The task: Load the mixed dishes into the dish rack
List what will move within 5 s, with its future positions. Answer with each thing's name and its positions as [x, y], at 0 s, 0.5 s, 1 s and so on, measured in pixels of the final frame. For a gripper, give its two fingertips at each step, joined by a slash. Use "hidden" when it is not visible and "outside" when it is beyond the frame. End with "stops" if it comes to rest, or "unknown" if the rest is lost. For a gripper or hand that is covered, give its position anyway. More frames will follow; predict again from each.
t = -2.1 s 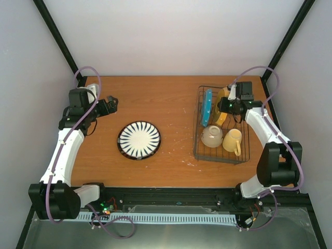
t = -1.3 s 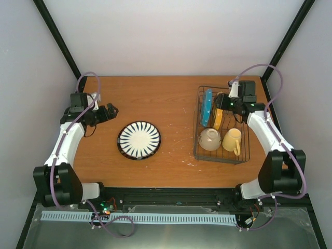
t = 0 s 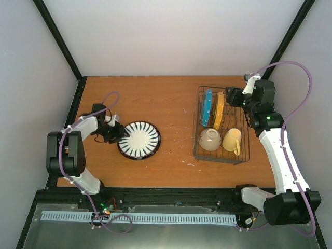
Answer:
white plate with blue stripes: [139, 140] [139, 140] [139, 140] [139, 140] [142, 140] [146, 139] [146, 131] [143, 124] stops
robot's left gripper: [122, 140]/[129, 136] [117, 135]/[125, 131] [117, 138]/[124, 134] [118, 138]/[125, 135] [126, 139]/[132, 137] [128, 140]/[129, 139] [127, 137]/[128, 137] [124, 125]/[125, 125] stops
robot's right gripper: [227, 88]/[239, 90] [227, 88]/[239, 90] [227, 87]/[240, 88] [227, 87]/[240, 89] [227, 87]/[240, 88] [226, 87]/[239, 88] [202, 99]/[212, 97] [160, 136]/[170, 122] [150, 153]/[154, 139] [142, 151]/[146, 137] [142, 135]/[145, 129]

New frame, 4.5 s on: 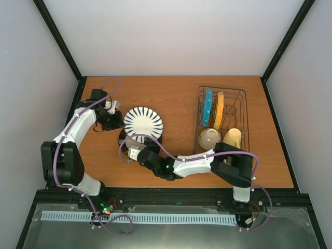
white plate with blue stripes: [143, 125] [144, 125] [144, 123] [172, 106] [250, 90] [238, 109] [240, 98] [235, 100] [230, 107] [226, 112] [223, 111]
robot's left gripper: [124, 126]/[124, 126] [125, 124]/[126, 124] [123, 122]/[129, 119] [96, 97]/[115, 98] [106, 98]/[123, 99] [105, 98]/[123, 99] [106, 98]/[124, 99] [106, 98]/[124, 99] [106, 99]/[124, 100] [105, 102]/[124, 103] [101, 114]/[117, 109]
robot's right gripper: [142, 150]/[146, 137] [143, 135]/[145, 129] [146, 132]/[146, 131] [169, 101]/[170, 100] [241, 100]/[243, 101] [233, 113]/[235, 113] [238, 96]/[239, 96] [232, 102]/[233, 102] [227, 108]/[229, 108] [224, 113]/[225, 113] [216, 111]/[224, 112]

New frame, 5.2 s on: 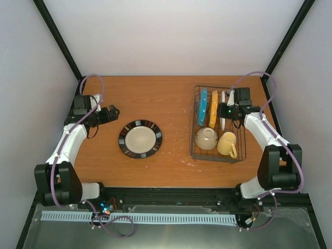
dark-rimmed cream plate: [140, 139] [140, 139] [140, 139] [145, 136] [143, 114] [142, 110] [143, 110] [144, 111] [167, 90] [215, 84] [237, 103]
robot's left gripper: [103, 117]/[119, 112] [113, 127]/[121, 123] [120, 137]/[126, 134] [128, 133]/[128, 133] [124, 113]/[124, 113] [124, 108]/[124, 108] [123, 109]/[123, 108] [121, 115]/[122, 115] [111, 109]/[125, 103] [104, 101]/[120, 97] [106, 105]/[121, 100]
robot's right gripper: [216, 110]/[225, 112] [231, 94]/[245, 97] [228, 94]/[242, 97] [226, 94]/[240, 97] [171, 120]/[182, 109] [156, 137]/[162, 124] [147, 132]/[152, 120] [146, 126]/[146, 124] [154, 116]/[155, 115] [235, 86]/[237, 86] [231, 114]/[232, 115]

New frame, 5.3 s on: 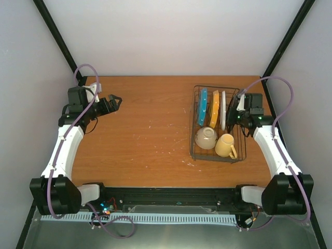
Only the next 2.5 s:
robot's left gripper: [106, 105]/[121, 99] [107, 106]/[121, 100] [108, 106]/[122, 100] [107, 105]/[122, 99] [97, 95]/[114, 91] [81, 87]/[102, 84]
robot's right gripper: [229, 114]/[231, 114] [229, 108]/[230, 108] [228, 108]/[236, 111] [234, 102]/[246, 105] [239, 102]/[261, 107] [240, 102]/[261, 108]

